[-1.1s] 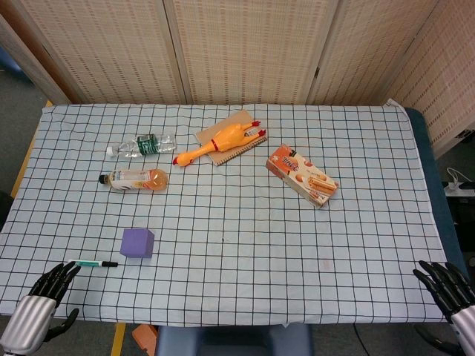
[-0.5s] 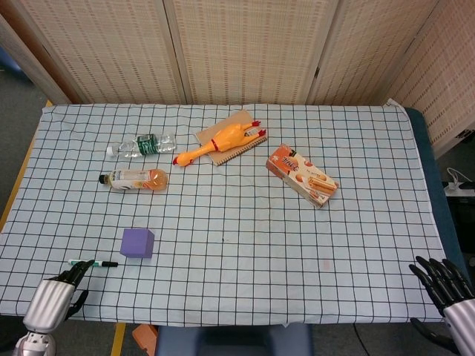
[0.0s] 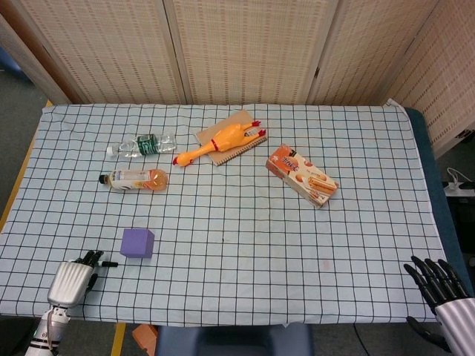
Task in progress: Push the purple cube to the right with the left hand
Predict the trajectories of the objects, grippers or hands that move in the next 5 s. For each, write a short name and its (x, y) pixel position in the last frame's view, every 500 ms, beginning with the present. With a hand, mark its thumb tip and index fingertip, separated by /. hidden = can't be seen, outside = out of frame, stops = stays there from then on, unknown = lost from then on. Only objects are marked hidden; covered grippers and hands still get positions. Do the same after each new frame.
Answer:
purple cube: (137, 243) (137, 243) (137, 243) (137, 243) (137, 243) (140, 243) (152, 244) (170, 247) (186, 252) (200, 257) (216, 261)
green marker with black cap: (94, 263) (93, 265) (91, 262) (84, 255) (82, 247) (96, 242) (114, 241) (133, 240) (149, 244) (162, 250) (180, 255)
left robot hand: (96, 274)/(102, 252) (93, 268)/(96, 252) (90, 265)/(92, 251) (82, 259)/(83, 246) (80, 252)/(82, 238) (95, 247)/(98, 233) (114, 244)/(118, 232) (132, 244)/(137, 232) (148, 248)/(154, 237) (161, 254)/(169, 243) (178, 258)/(186, 249)
right robot hand: (407, 318)/(405, 265) (402, 326)/(393, 272) (401, 327)/(392, 273) (399, 325)/(391, 271) (395, 321)/(387, 269) (393, 318)/(384, 267) (395, 317)/(387, 265) (398, 316)/(390, 264) (400, 319)/(393, 265) (403, 322)/(396, 268) (406, 326)/(398, 271)

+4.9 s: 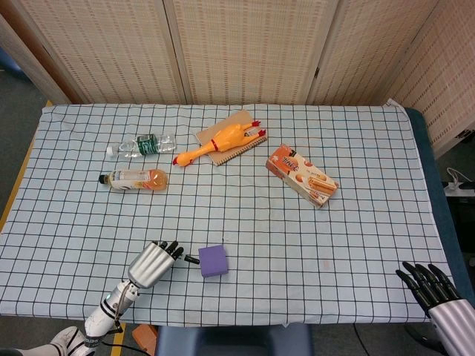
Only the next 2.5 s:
purple cube: (213, 261) (229, 262) (243, 264) (253, 265) stops
green marker with black cap: (177, 255) (192, 255) (206, 257) (213, 259) (179, 260) (133, 262)
left robot hand: (174, 259)/(183, 249) (190, 259)/(199, 249) (205, 262)/(214, 252) (213, 263)/(221, 253) (178, 263)/(186, 253) (132, 266)/(139, 254)
right robot hand: (405, 326)/(396, 271) (410, 327)/(404, 271) (415, 326)/(412, 271) (419, 326)/(416, 270) (416, 326)/(412, 270) (410, 327)/(405, 271)

